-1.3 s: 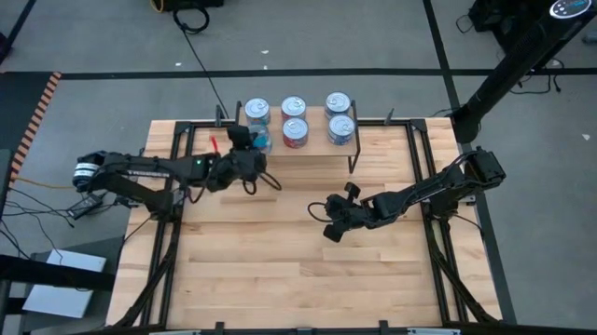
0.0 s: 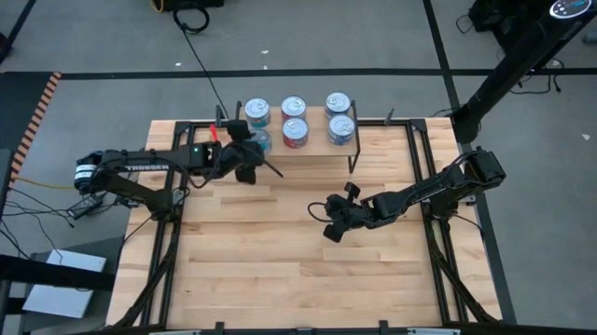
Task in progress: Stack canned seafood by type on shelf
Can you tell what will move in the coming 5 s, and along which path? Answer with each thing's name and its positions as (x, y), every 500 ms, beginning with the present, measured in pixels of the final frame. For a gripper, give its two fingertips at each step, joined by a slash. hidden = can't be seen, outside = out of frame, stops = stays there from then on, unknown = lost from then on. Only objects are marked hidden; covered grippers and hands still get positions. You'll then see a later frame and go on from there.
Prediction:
robot's left gripper: (255, 133)/(257, 150) (251, 133)/(255, 150) (249, 131)/(254, 147) (247, 129)/(252, 146) (252, 136)/(255, 146) (265, 160)/(265, 161) (268, 170)/(268, 170) (268, 171)/(268, 171) (267, 171)/(267, 171) (257, 173)/(257, 173) (248, 179)/(248, 179)
robot's right gripper: (326, 208)/(326, 208) (326, 209)/(326, 209) (325, 210)/(326, 209) (325, 211)/(326, 210) (326, 215)/(326, 214) (327, 207)/(327, 207) (322, 206)/(322, 205) (331, 199)/(331, 199) (353, 190)/(353, 190) (362, 189)/(362, 188) (366, 186)/(366, 186)

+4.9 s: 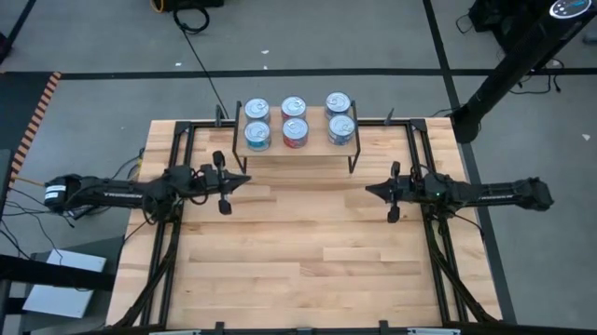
robot's left gripper: (252, 178)/(252, 178) (240, 180)/(240, 180) (232, 177)/(232, 177) stops
robot's right gripper: (365, 188)/(365, 188) (368, 185)/(368, 185) (370, 187)/(370, 187) (371, 175)/(371, 175) (373, 169)/(373, 167) stops

